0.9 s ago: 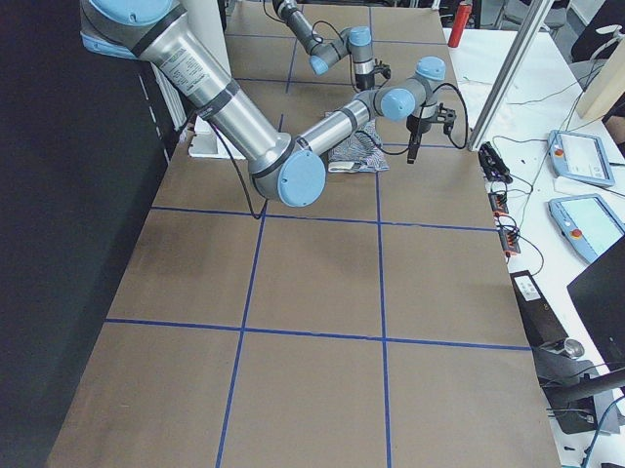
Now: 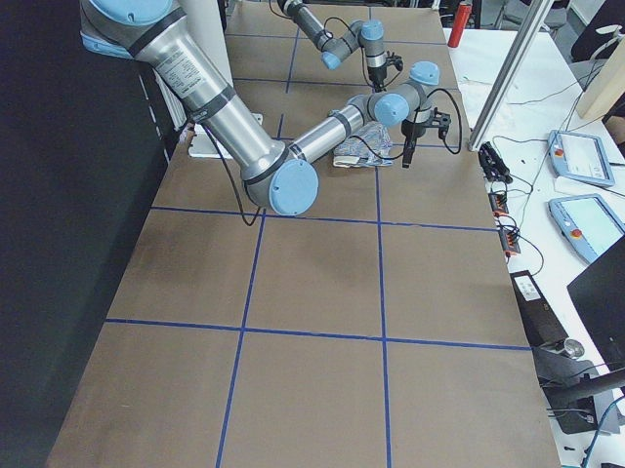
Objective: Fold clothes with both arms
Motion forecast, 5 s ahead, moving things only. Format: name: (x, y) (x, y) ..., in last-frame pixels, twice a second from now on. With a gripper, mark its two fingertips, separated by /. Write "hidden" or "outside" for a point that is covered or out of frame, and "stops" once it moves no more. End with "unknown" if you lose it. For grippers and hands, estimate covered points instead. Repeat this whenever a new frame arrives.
robot's left gripper: (381, 105)/(382, 108) (389, 89)/(392, 98) (398, 70)/(400, 79) (399, 66)/(401, 75) (399, 66)/(401, 75) (399, 60)/(401, 69) (400, 23)/(396, 32) outside outside outside outside
robot's right gripper: (409, 149)/(405, 167) (395, 144)/(394, 160) (379, 143)/(382, 156) (379, 151)/(384, 162) (396, 167)/(405, 177) (421, 176)/(432, 187) (442, 205)/(454, 228) (415, 264)/(428, 296) (369, 300)/(377, 337) (352, 307)/(358, 345) (361, 301)/(362, 338)

